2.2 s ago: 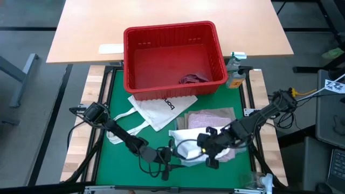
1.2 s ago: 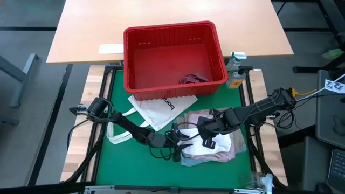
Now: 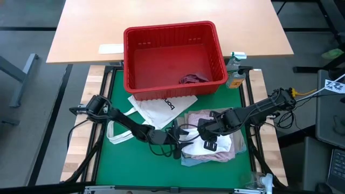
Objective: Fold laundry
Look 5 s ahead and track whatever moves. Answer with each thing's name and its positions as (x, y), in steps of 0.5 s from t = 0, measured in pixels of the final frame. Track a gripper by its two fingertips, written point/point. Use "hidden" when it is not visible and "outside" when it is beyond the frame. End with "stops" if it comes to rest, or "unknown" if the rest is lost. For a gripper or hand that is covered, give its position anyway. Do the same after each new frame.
robot's left gripper: (192, 135)/(193, 143) (190, 133)/(191, 141) (187, 131)/(188, 139) (169, 130)/(171, 137) (170, 128)/(171, 135) (172, 131)/(173, 137) (172, 137)/(172, 137) (171, 147)/(171, 147) (182, 149)/(182, 149) (192, 137)/(192, 137) (199, 136)/(199, 136)
robot's right gripper: (205, 136)/(206, 131) (204, 138)/(205, 133) (203, 144)/(203, 138) (203, 144)/(203, 138) (203, 144)/(203, 138) (203, 144)/(203, 138) (203, 144)/(203, 138) (204, 145)/(204, 139) (204, 145)/(204, 139) (207, 142)/(206, 136) (208, 141)/(208, 135)

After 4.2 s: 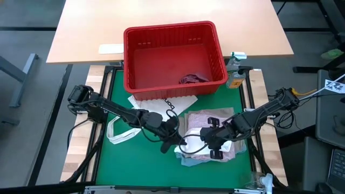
robot's left gripper: (186, 145)/(186, 145) (195, 138)/(195, 138) (204, 137)/(204, 137) (209, 136)/(209, 136) (208, 133)/(209, 136) (209, 139)/(209, 144) (203, 150)/(203, 153) (203, 148)/(203, 151) (206, 143)/(206, 147) (202, 134)/(203, 138) (198, 129)/(199, 132)
robot's right gripper: (205, 145)/(205, 139) (207, 141)/(207, 136) (210, 140)/(209, 134) (211, 140)/(211, 134) (211, 140)/(211, 134) (209, 135)/(209, 129) (208, 132)/(208, 127) (208, 128)/(209, 123) (205, 140)/(205, 134) (203, 151)/(203, 145) (207, 156)/(207, 150)

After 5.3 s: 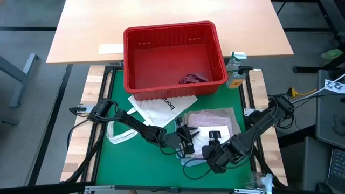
robot's left gripper: (198, 129)/(200, 132) (197, 137)/(198, 141) (195, 148)/(195, 152) (193, 149)/(193, 153) stops
robot's right gripper: (209, 155)/(208, 150) (212, 155)/(212, 149) (208, 139)/(209, 133) (209, 129)/(210, 123) (215, 126)/(216, 120) (225, 120)/(226, 114) (231, 130)/(233, 126) (226, 134)/(229, 130) (225, 135)/(228, 131) (225, 135)/(227, 132) (225, 135)/(226, 134)

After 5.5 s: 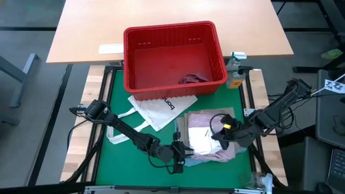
white cloth: (206, 141) (203, 141) (201, 141) (200, 141) stops
robot's right gripper: (212, 137)/(212, 137) (202, 139)/(202, 138) (195, 136)/(195, 136) (193, 139)/(193, 138) (193, 140)/(193, 140) (190, 140)/(192, 138) (191, 137)/(193, 134) (189, 140)/(190, 136) (202, 153)/(202, 148) (206, 151)/(207, 146) (207, 152)/(208, 146)

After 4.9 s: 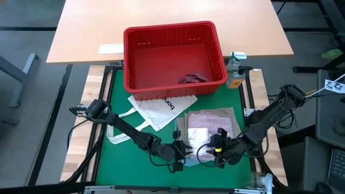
robot's left gripper: (192, 149)/(193, 152) (199, 145)/(199, 149) (196, 133)/(197, 136) (192, 130)/(193, 133) (192, 130)/(193, 134) (192, 145)/(192, 149) (193, 150)/(193, 154) (194, 152)/(195, 156) (198, 136)/(199, 140) (196, 128)/(196, 132) (197, 130)/(198, 134)
robot's right gripper: (207, 152)/(207, 147) (208, 147)/(208, 142) (205, 134)/(207, 129) (204, 136)/(206, 131) (202, 137)/(204, 132) (205, 150)/(206, 144) (206, 155)/(206, 150) (205, 157)/(206, 151) (203, 154)/(204, 148) (203, 159)/(203, 153) (202, 161)/(202, 155)

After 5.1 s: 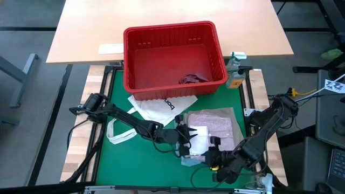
robot's left gripper: (197, 131)/(198, 135) (193, 135)/(193, 139) (183, 126)/(184, 130) (183, 120)/(184, 124) stops
robot's right gripper: (201, 161)/(201, 155) (198, 158)/(199, 151) (191, 122)/(192, 116) (190, 70)/(193, 65) (185, 65)/(188, 62) (181, 77)/(183, 74) (180, 83)/(183, 81) (180, 87)/(183, 85) (184, 90)/(186, 88) (183, 91)/(183, 90) (178, 90)/(178, 90)

